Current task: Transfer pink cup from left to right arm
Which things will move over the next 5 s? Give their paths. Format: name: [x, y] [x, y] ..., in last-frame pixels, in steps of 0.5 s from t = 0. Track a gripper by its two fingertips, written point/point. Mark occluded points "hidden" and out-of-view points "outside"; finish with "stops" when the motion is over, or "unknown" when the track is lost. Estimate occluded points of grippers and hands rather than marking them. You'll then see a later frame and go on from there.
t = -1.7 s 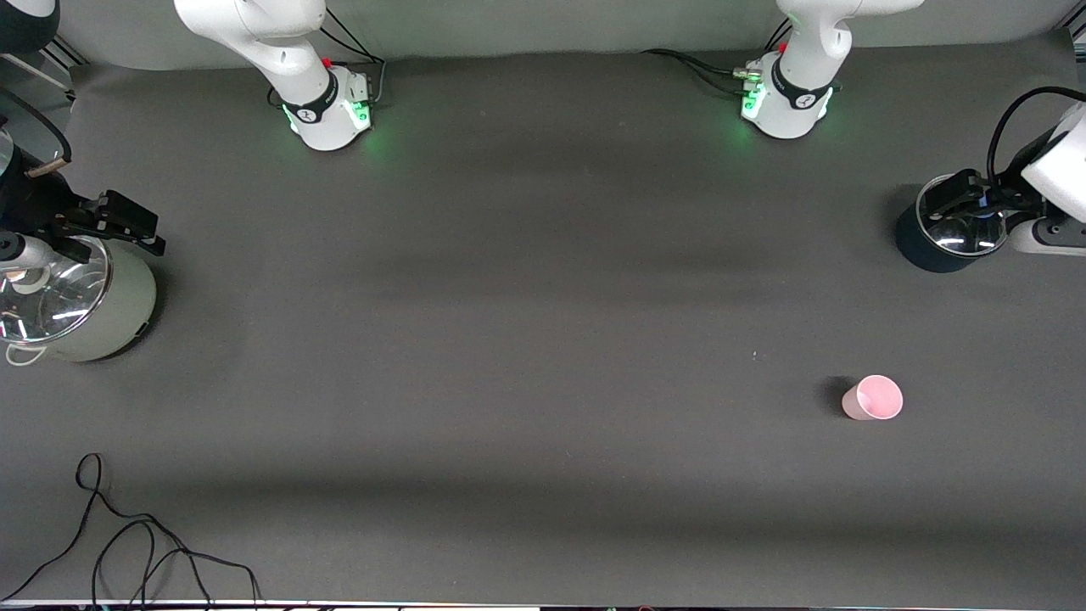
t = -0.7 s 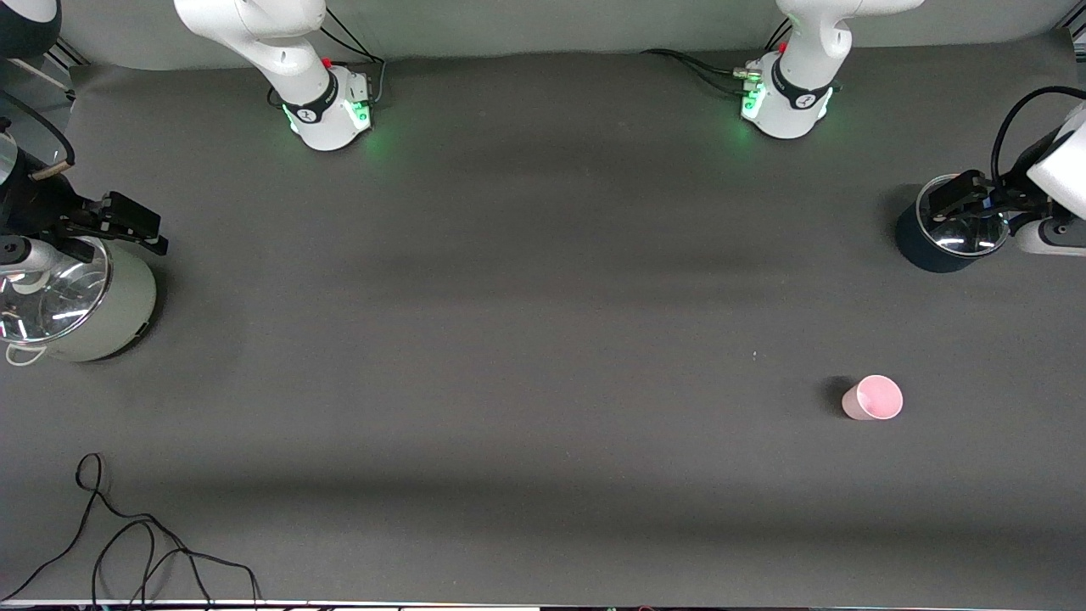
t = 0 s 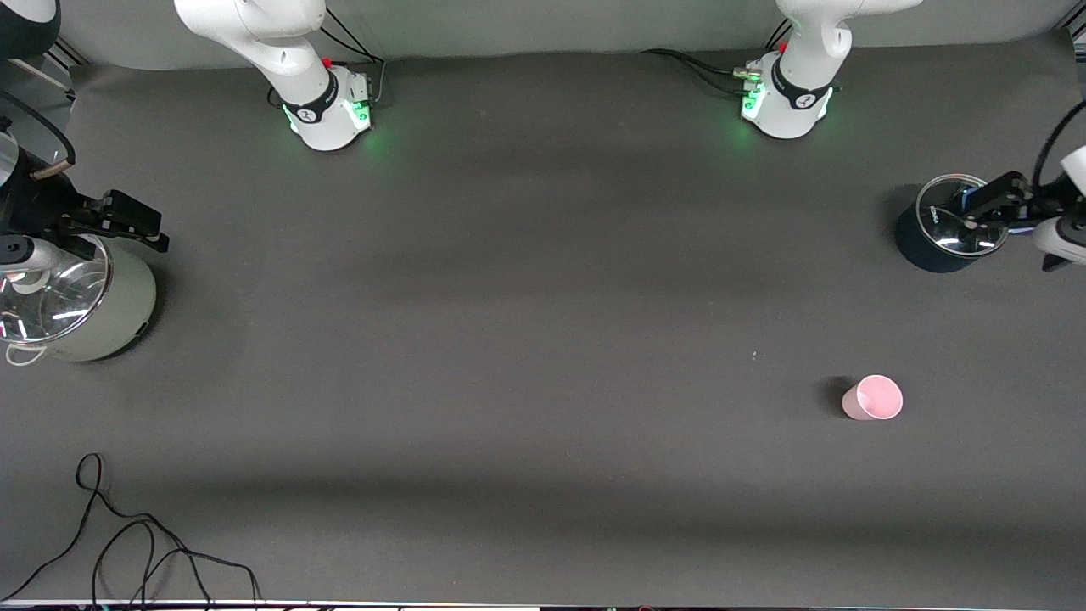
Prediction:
robot's left gripper: [964, 236]/[1042, 263] [1001, 257]/[1052, 305] [1003, 293]/[1028, 348] [961, 324]/[978, 377] [929, 344]/[948, 393] [897, 358]/[919, 402] [890, 361]/[914, 404] [876, 368]/[899, 411] [856, 379]/[878, 422] [848, 383]/[869, 423] [851, 391]/[866, 420]

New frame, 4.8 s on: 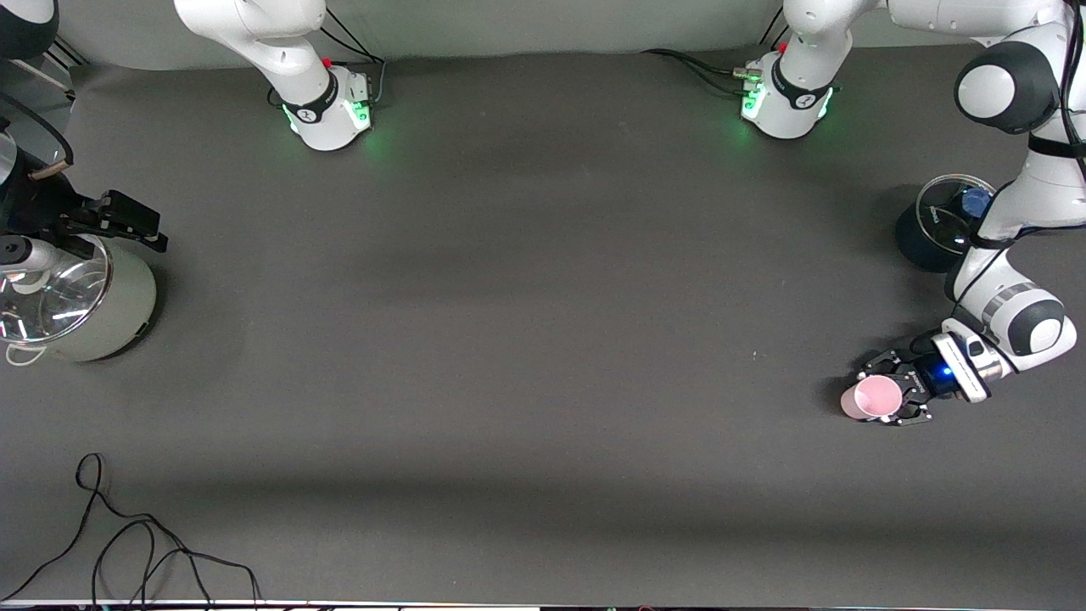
pink cup: [871, 397] [844, 385] [818, 372] [792, 359] [732, 329] [672, 298] [646, 285] [632, 279] [628, 278] [622, 277] [608, 274]
robot's left gripper: [848, 390]/[864, 420] [869, 393]/[886, 425] [851, 378]/[868, 414] [760, 347]/[782, 384] [670, 309]/[695, 345] [628, 284]/[654, 319] [623, 280]/[649, 315] [606, 273]/[633, 308] [606, 273]/[633, 308] [601, 272]/[628, 307] [597, 269]/[622, 304]
robot's right gripper: [96, 253]/[163, 246] [93, 253]/[159, 247] [102, 260]/[168, 254] [158, 256]/[213, 247] [265, 245]/[319, 252] [401, 244]/[450, 266] [499, 239]/[541, 270] [568, 234]/[610, 267] [574, 240]/[617, 272] [587, 260]/[607, 276] [595, 268]/[600, 272]

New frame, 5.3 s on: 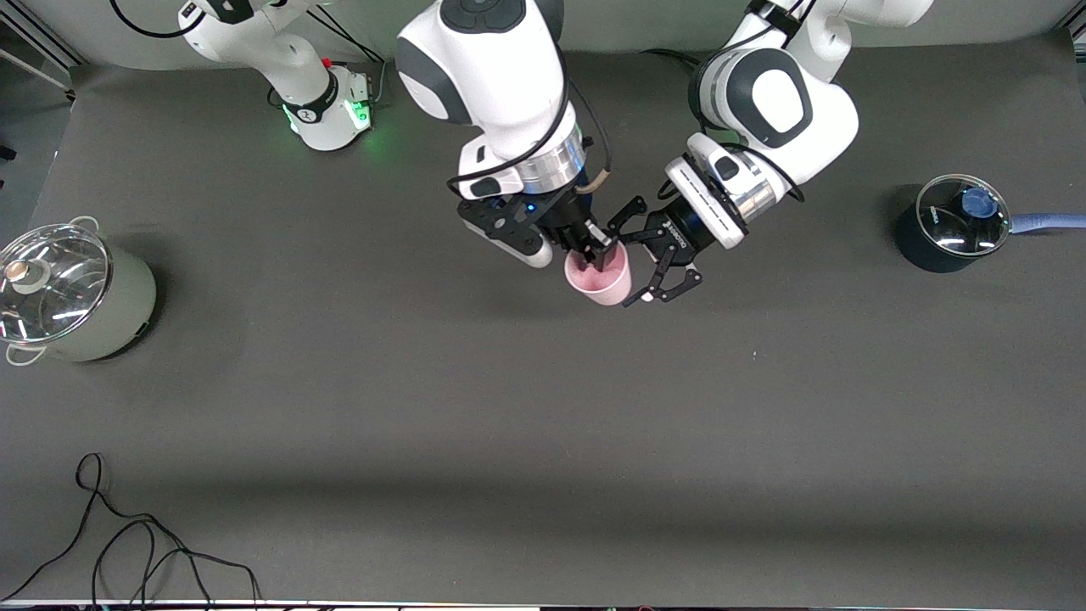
pink cup: [599, 273] [501, 275] [357, 289] [270, 319] [284, 334] [311, 336] [317, 341] stops
robot's left gripper: [594, 265]/[622, 304] [603, 264]/[643, 314] [650, 290]/[692, 343] [720, 284]/[749, 342] [829, 239]/[846, 299] [906, 196]/[942, 247] [943, 183]/[1001, 220] [948, 188]/[1024, 201] [950, 199]/[1028, 203] [934, 203]/[1010, 211] [936, 209]/[1013, 216]
robot's right gripper: [581, 267]/[586, 269] [485, 271]/[491, 274] [309, 283]/[315, 284] [253, 317]/[259, 318] [269, 334]/[274, 335] [295, 339]/[299, 339] [300, 343]/[307, 344] [266, 324]/[306, 325] [179, 256]/[239, 254] [156, 240]/[219, 238] [156, 242]/[219, 241]

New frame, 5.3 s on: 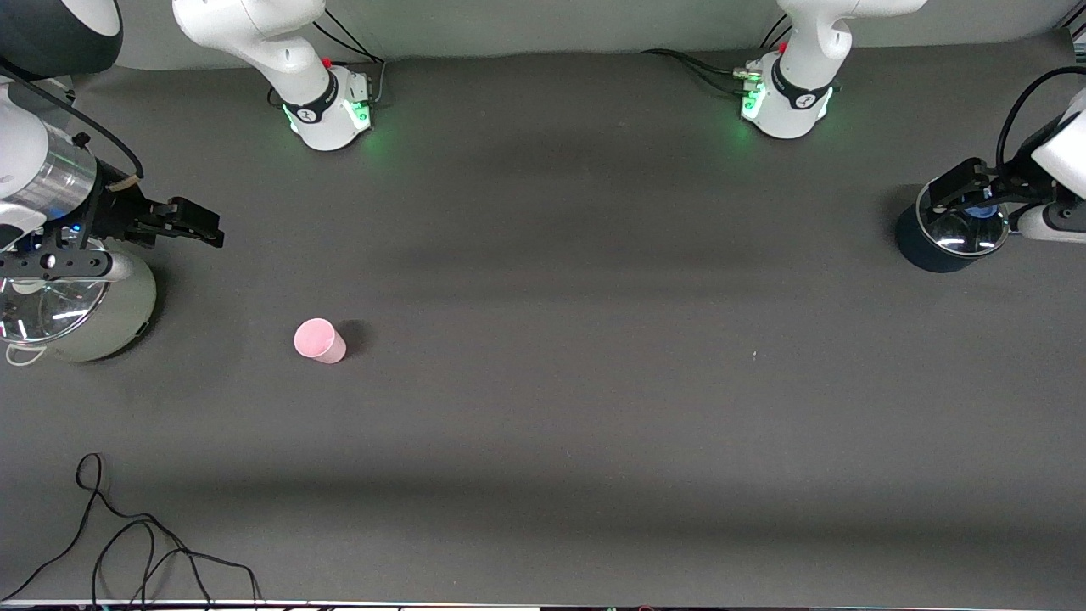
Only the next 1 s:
robot's right gripper: [156, 242]/[219, 241] [132, 244]/[195, 244] [123, 244]/[186, 245]

